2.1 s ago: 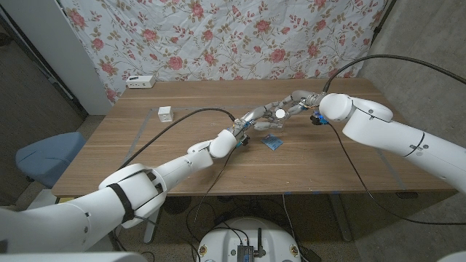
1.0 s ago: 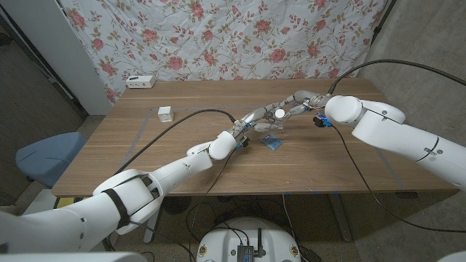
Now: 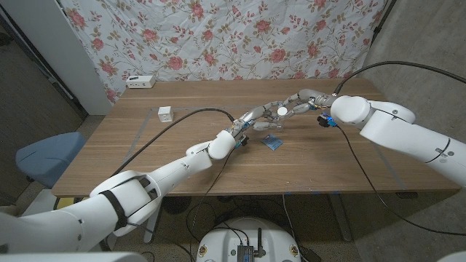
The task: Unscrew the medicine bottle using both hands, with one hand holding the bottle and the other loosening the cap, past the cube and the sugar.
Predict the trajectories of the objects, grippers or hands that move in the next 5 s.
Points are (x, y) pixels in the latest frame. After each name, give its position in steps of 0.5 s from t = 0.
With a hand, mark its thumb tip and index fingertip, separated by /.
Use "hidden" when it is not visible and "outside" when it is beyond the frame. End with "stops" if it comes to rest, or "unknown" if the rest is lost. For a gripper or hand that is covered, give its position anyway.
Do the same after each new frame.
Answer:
clear medicine bottle: (275, 120) (275, 119) (273, 118) (272, 117) (270, 116) (268, 116) (265, 116) (260, 117) (253, 119) (248, 122) (246, 124)
white bottle cap: (282, 111) (284, 110) (288, 108) (292, 107) (296, 106) (299, 106) (300, 107) (301, 108) (301, 109) stops
left hand: (281, 126)/(282, 103) (280, 124)/(281, 101) (279, 124)/(280, 100) (277, 123)/(278, 99) (275, 122)/(276, 98) (273, 123)/(273, 98) (269, 124)/(268, 98) (264, 125)/(261, 99) (258, 126)/(255, 100) (254, 128)/(249, 103) (251, 130)/(245, 105)
right hand: (285, 115)/(280, 106) (286, 114)/(282, 104) (290, 112)/(286, 102) (294, 110)/(290, 101) (298, 110)/(294, 101) (300, 110)/(297, 101) (302, 110)/(300, 101) (302, 111)/(301, 103) (302, 112)/(301, 104) stops

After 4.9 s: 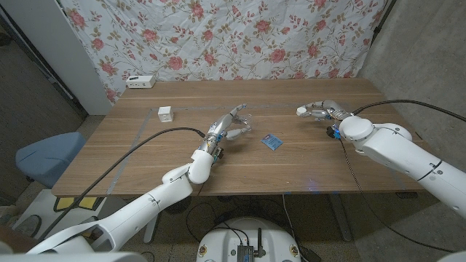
clear medicine bottle: (246, 124) (243, 126) (241, 128) (241, 129) stops
white bottle cap: (301, 111) (301, 112) (299, 114) (299, 115) (298, 117) stops
left hand: (251, 130)/(246, 105) (248, 132)/(242, 108) (246, 133)/(240, 110) (245, 134)/(240, 111) (245, 135)/(240, 112) (245, 136)/(240, 113) stops
right hand: (302, 114)/(302, 107) (302, 116)/(301, 108) (301, 117)/(301, 109) (300, 119)/(300, 111) (299, 120)/(299, 113) stops

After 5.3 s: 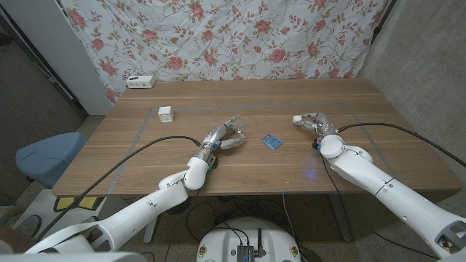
left hand: (245, 139)/(240, 116) (246, 139)/(240, 115) (247, 138)/(240, 114) (247, 137)/(239, 113) (246, 135)/(238, 111) (245, 132)/(237, 109) (244, 128)/(236, 106) (244, 123)/(235, 102) (241, 119)/(232, 99) (236, 115)/(228, 97) (231, 110)/(224, 96)
right hand: (298, 123)/(300, 116) (298, 124)/(301, 116) (296, 124)/(301, 116) (295, 123)/(301, 116) (293, 123)/(300, 115) (292, 123)/(301, 114) (292, 122)/(301, 114) (293, 120)/(303, 110) (295, 114)/(306, 104) (298, 108)/(308, 99) (299, 102)/(308, 95)

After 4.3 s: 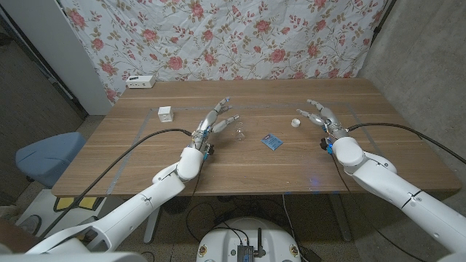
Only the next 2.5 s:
left hand: (239, 116)/(229, 98) (233, 112)/(225, 96) (227, 107)/(222, 95) (222, 105)/(217, 95) (218, 105)/(213, 97) (214, 105)/(208, 99)
right hand: (297, 110)/(307, 100) (299, 104)/(308, 97) (300, 98)/(308, 93) (302, 96)/(309, 91) (304, 101)/(308, 91) (306, 105)/(308, 92)

